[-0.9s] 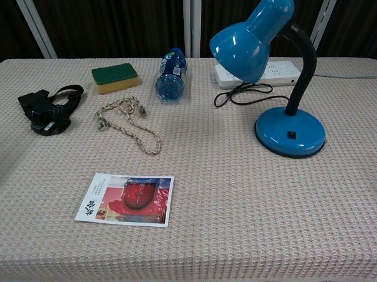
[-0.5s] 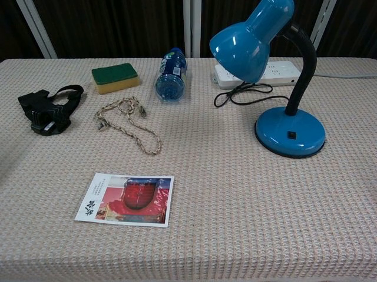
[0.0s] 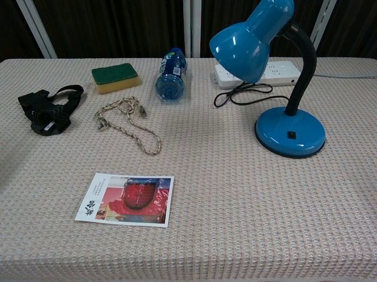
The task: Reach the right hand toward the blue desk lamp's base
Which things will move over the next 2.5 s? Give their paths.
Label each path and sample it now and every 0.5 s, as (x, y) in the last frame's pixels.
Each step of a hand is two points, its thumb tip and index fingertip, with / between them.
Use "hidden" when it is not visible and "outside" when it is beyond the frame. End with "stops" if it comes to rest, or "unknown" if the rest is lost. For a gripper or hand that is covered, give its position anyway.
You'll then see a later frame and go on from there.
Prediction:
right robot hand: outside outside (376, 119)/(359, 93) (353, 146)/(315, 119) (334, 156)/(297, 132) (328, 164)/(290, 136)

